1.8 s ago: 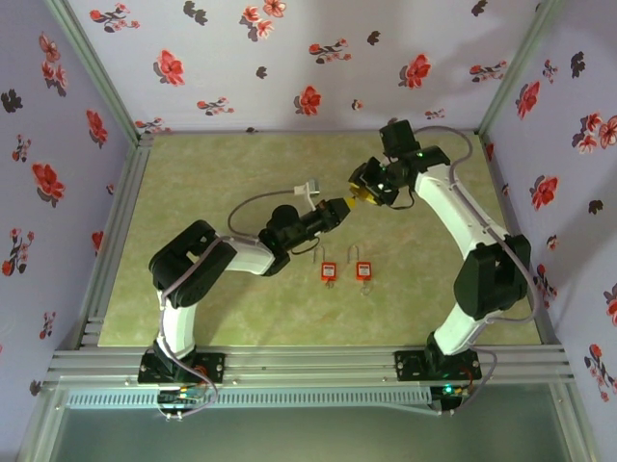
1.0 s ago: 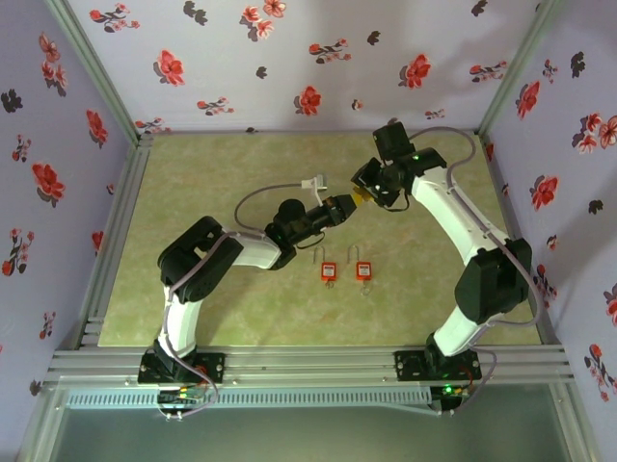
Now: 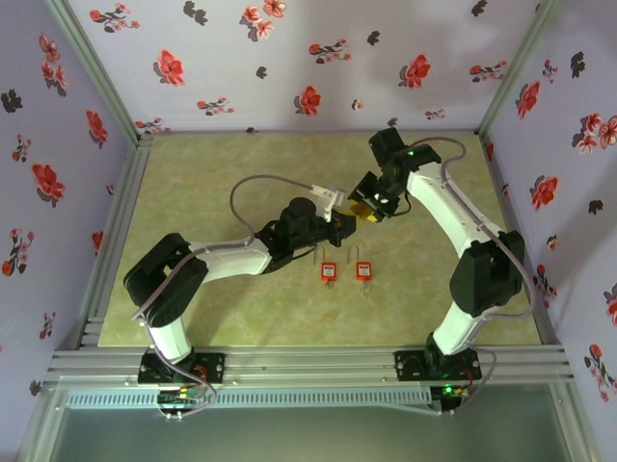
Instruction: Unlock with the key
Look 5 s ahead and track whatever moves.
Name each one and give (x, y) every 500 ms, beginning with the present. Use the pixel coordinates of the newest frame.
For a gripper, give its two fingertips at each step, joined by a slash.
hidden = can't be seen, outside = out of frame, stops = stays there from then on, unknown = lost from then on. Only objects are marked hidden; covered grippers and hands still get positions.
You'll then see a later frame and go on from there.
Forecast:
brass padlock with key: (362, 208) (362, 211) (348, 220) (348, 223) (347, 226) (344, 228) (340, 231) (335, 236) hidden hidden (353, 222)
robot's left gripper: (358, 218)/(359, 218) (320, 204)/(330, 203) (323, 190)/(331, 184) (328, 213)/(336, 205) (324, 209)/(331, 198) (328, 219)/(335, 210) (329, 228)/(330, 226) (320, 233)/(321, 232) (316, 231)/(317, 230) (294, 216)/(301, 205) (297, 202)/(305, 189)
robot's right gripper: (354, 205)/(366, 215) (351, 209)/(365, 217) (337, 220)/(352, 222) (335, 224)/(350, 223) (335, 229)/(350, 227) (330, 234)/(345, 229) (329, 239)/(343, 233) (321, 245)/(335, 238) (322, 240)/(335, 230) (337, 235)/(350, 224) (347, 231)/(361, 225)

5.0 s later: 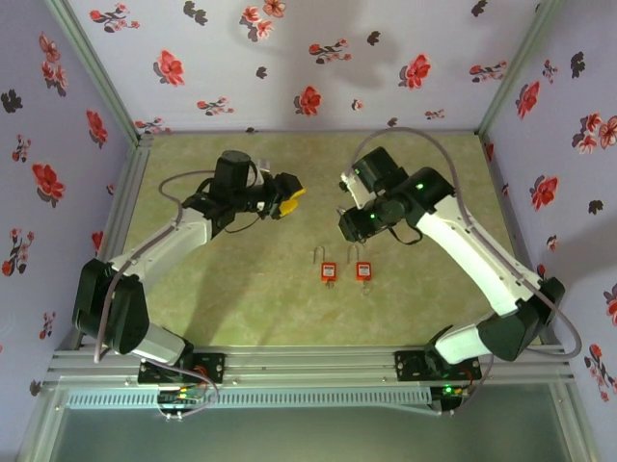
brass padlock with key: (353, 222) (338, 231) (327, 227) (335, 216) (336, 211) (336, 214) (338, 226) (335, 236) hidden hidden (373, 236)
robot's left gripper: (298, 202)/(305, 189) (321, 203)/(326, 191) (335, 192)/(337, 183) (337, 189)/(337, 180) (336, 195)/(335, 185) (338, 196)/(337, 189) (335, 219)/(336, 218) (323, 234)/(324, 233) (321, 229)/(322, 228) (289, 221)/(298, 202) (267, 224)/(283, 203)
robot's right gripper: (347, 231)/(360, 224) (331, 238)/(343, 234) (319, 234)/(330, 232) (325, 222)/(337, 222) (328, 216)/(339, 218) (329, 219)/(340, 221) (330, 236)/(344, 234) (327, 246)/(339, 236) (327, 238)/(338, 225) (321, 230)/(331, 215) (356, 235)/(370, 230)

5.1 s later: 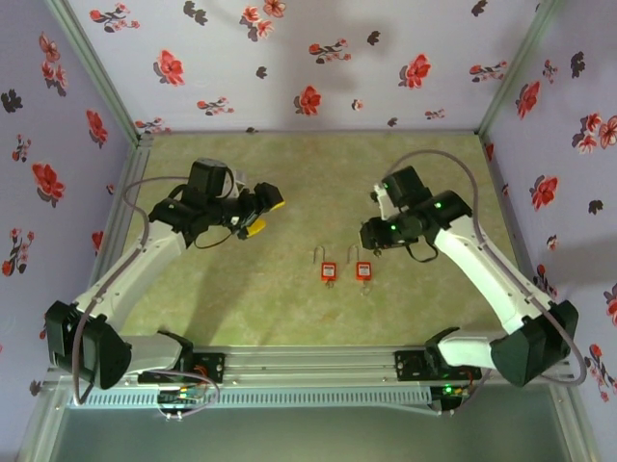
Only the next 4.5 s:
brass padlock with key: (373, 236) (380, 255) (385, 261) (393, 259) stops
robot's left gripper: (265, 222)/(283, 202) (265, 214)/(285, 196) (265, 212)/(288, 193) (265, 208)/(289, 191) (266, 208)/(290, 191) (257, 205)/(281, 187) (239, 208)/(262, 189) (188, 219)/(220, 211) (173, 227)/(206, 225) (176, 217)/(208, 216)
robot's right gripper: (365, 240)/(379, 239) (373, 253)/(383, 259) (375, 259)/(384, 267) (382, 255)/(393, 263) (389, 264)/(402, 267) (390, 261)/(404, 263) (387, 254)/(413, 257) (444, 203)/(477, 218) (437, 196)/(470, 208) (431, 187)/(464, 197)

